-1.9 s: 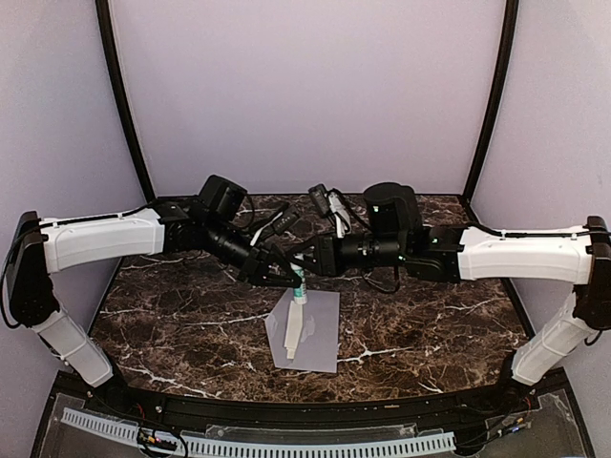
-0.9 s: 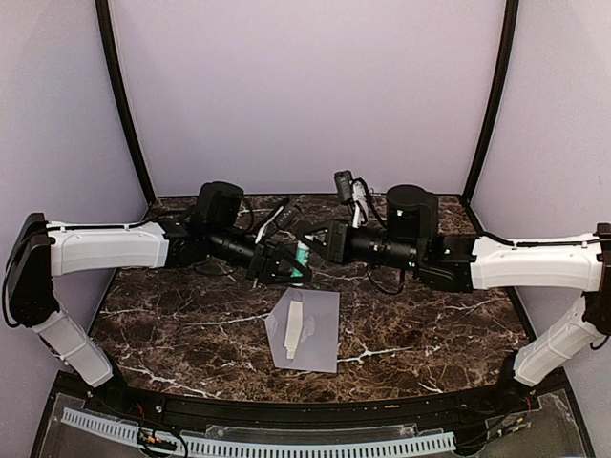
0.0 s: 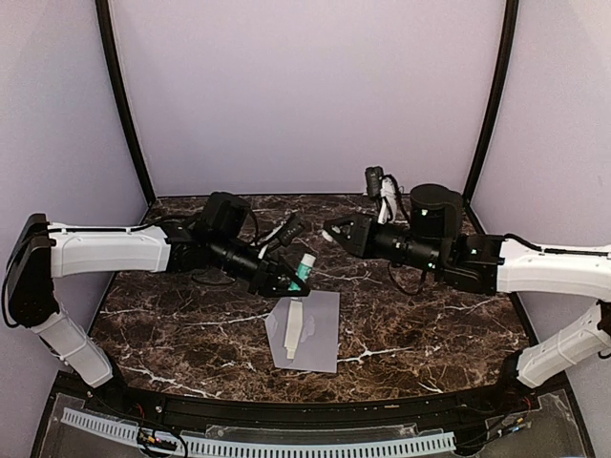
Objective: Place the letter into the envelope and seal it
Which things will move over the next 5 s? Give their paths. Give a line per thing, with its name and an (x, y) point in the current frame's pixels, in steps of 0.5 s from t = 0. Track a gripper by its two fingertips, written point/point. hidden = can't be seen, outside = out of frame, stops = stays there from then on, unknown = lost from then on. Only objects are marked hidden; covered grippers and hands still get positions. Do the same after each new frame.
green and white glue stick: (302, 274) (272, 260) (260, 249) (249, 238) (237, 227) (239, 213) (262, 204) (286, 212) (296, 222) (298, 223) (300, 228)
small white glue cap: (329, 234) (363, 232) hidden hidden hidden (371, 294) stops
robot's left gripper: (306, 288)/(308, 291) (276, 272)/(279, 275) (242, 236)/(246, 238) (243, 239)/(247, 241) (244, 238)/(248, 240) (242, 220)/(245, 222) (280, 206)/(280, 208) (304, 226)/(305, 230) (310, 233)/(310, 236) (309, 230)/(310, 239) (281, 206)/(286, 214)
robot's right gripper: (326, 224)/(332, 225) (357, 225)/(364, 226) (371, 269)/(379, 269) (370, 283)/(378, 283) (365, 285)/(381, 284) (360, 258)/(389, 259) (324, 210)/(341, 204) (300, 211)/(308, 205) (289, 219)/(294, 215) (289, 215)/(293, 212) (295, 224)/(300, 221)

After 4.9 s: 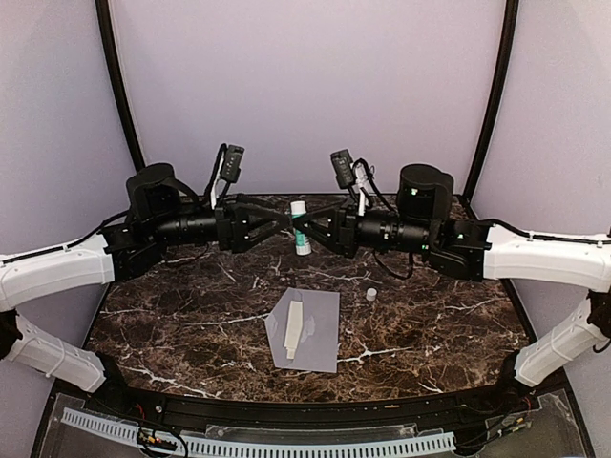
green and white glue stick: (301, 227) (297, 237) (297, 242) (296, 233) (291, 211) (283, 190) (282, 187) (283, 184) (284, 182) (281, 186) (267, 189)
robot's left gripper: (283, 211)/(288, 221) (294, 214)/(301, 217) (303, 219)/(306, 220) (305, 218)/(306, 218) (289, 181)/(290, 180) (276, 161)/(276, 158) (279, 163)/(279, 160) (286, 176)/(285, 172) (289, 179)/(288, 177) (285, 184)/(287, 182) (283, 192)/(286, 190)
robot's right gripper: (295, 221)/(299, 218) (293, 233)/(297, 230) (290, 236)/(294, 232) (291, 234)/(297, 230) (308, 220)/(323, 212) (292, 210)/(302, 206) (289, 202)/(292, 201) (290, 198)/(293, 197) (290, 196)/(294, 194) (279, 203)/(286, 201) (276, 210)/(309, 203)

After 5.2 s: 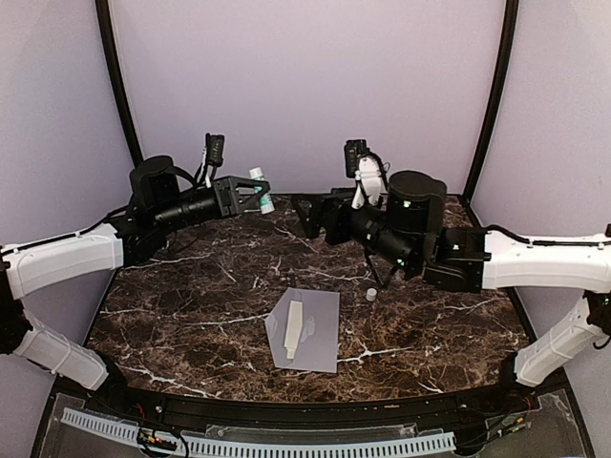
robot's left gripper: (266, 188)/(269, 187) (263, 178)/(264, 180) (271, 178)/(270, 181) (275, 179)/(271, 181) (277, 185)/(274, 187) (275, 184)/(274, 187) (269, 188)/(273, 189) (264, 188)/(268, 188) (272, 189)/(272, 191) stops
robot's right gripper: (292, 198)/(330, 193) (321, 196)/(345, 190) (292, 213)/(299, 202) (277, 216)/(280, 205) (260, 216)/(263, 212) (262, 210)/(267, 207) (262, 209)/(270, 206) (293, 202)/(319, 195) (288, 200)/(299, 191) (274, 216)/(281, 207) (270, 218)/(273, 212)

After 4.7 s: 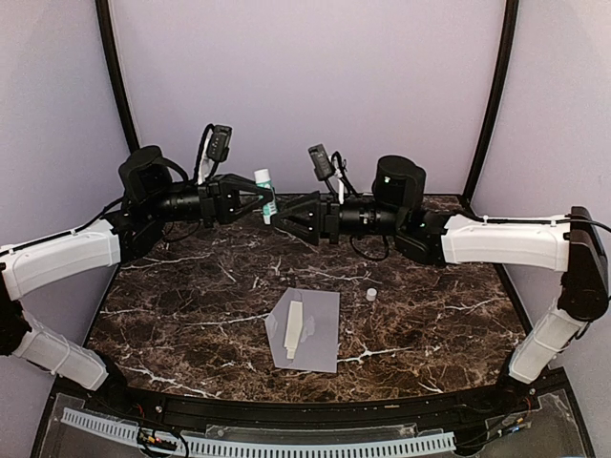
green and white glue stick: (266, 197) (266, 196) (267, 195) (266, 195) (259, 190) (252, 182) (252, 184) (252, 186) (257, 189) (261, 191) (257, 185)
robot's left gripper: (273, 192)/(271, 194) (273, 191)/(271, 194) (273, 191)/(272, 193) (272, 191)/(272, 193) (270, 191)/(267, 194) (251, 176)/(254, 177) (251, 179)/(255, 179) (256, 185)/(260, 185) (257, 185)/(261, 186) (268, 183)/(266, 187) (261, 182)/(262, 184)
robot's right gripper: (272, 221)/(277, 212) (269, 217)/(271, 213) (267, 215)/(269, 213) (268, 214)/(270, 211) (270, 207)/(278, 198) (261, 213)/(280, 205) (251, 209)/(270, 202) (251, 212)/(266, 206) (251, 211)/(260, 207) (258, 215)/(259, 211) (273, 199)/(286, 188)

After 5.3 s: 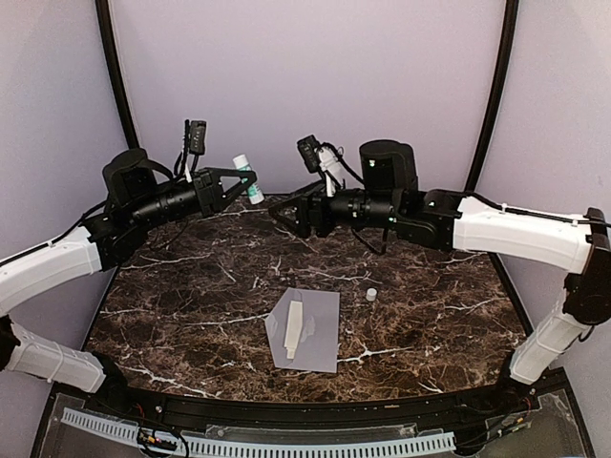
green and white glue stick: (248, 179) (250, 183) (253, 186) (258, 191) (262, 190) (256, 187) (257, 192) (261, 197) (268, 196) (264, 193) (259, 190)
robot's left gripper: (251, 175)/(254, 176) (253, 180)/(256, 181) (254, 182)/(258, 183) (263, 186)/(265, 188) (266, 187)/(263, 191) (258, 180)/(260, 182) (260, 190)/(263, 191) (262, 193)/(266, 194) (273, 193)/(273, 195) (272, 197)/(269, 201) (259, 182)/(261, 184)
robot's right gripper: (270, 212)/(289, 199) (256, 207)/(275, 197) (250, 207)/(258, 201) (258, 211)/(262, 207) (264, 214)/(264, 210) (273, 206)/(289, 195) (255, 216)/(278, 205) (260, 216)/(268, 212) (267, 219)/(271, 215) (268, 221)/(269, 213) (273, 219)/(292, 204)

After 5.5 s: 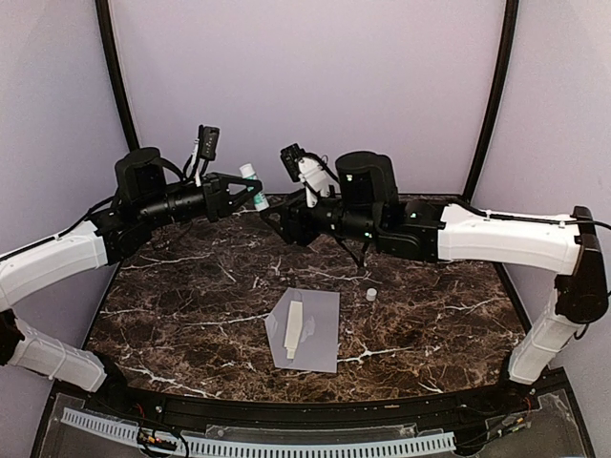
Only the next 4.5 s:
green and white glue stick: (254, 187) (256, 190) (261, 196) (270, 200) (259, 189) (260, 191) (261, 193) (266, 197) (267, 192) (266, 190)
robot's left gripper: (256, 184)/(260, 186) (258, 186)/(262, 188) (264, 193)/(267, 195) (273, 197)/(270, 201) (262, 184)/(262, 187) (260, 183)/(262, 184) (265, 192)/(267, 193) (271, 195)/(269, 198) (270, 191)/(269, 194) (267, 189)/(268, 190)
robot's right gripper: (262, 214)/(282, 202) (257, 211)/(270, 202) (263, 216)/(269, 211) (276, 222)/(276, 218) (274, 213)/(286, 199) (259, 218)/(283, 202) (258, 213)/(266, 207) (263, 218)/(265, 214) (268, 218)/(281, 199) (262, 225)/(286, 206)

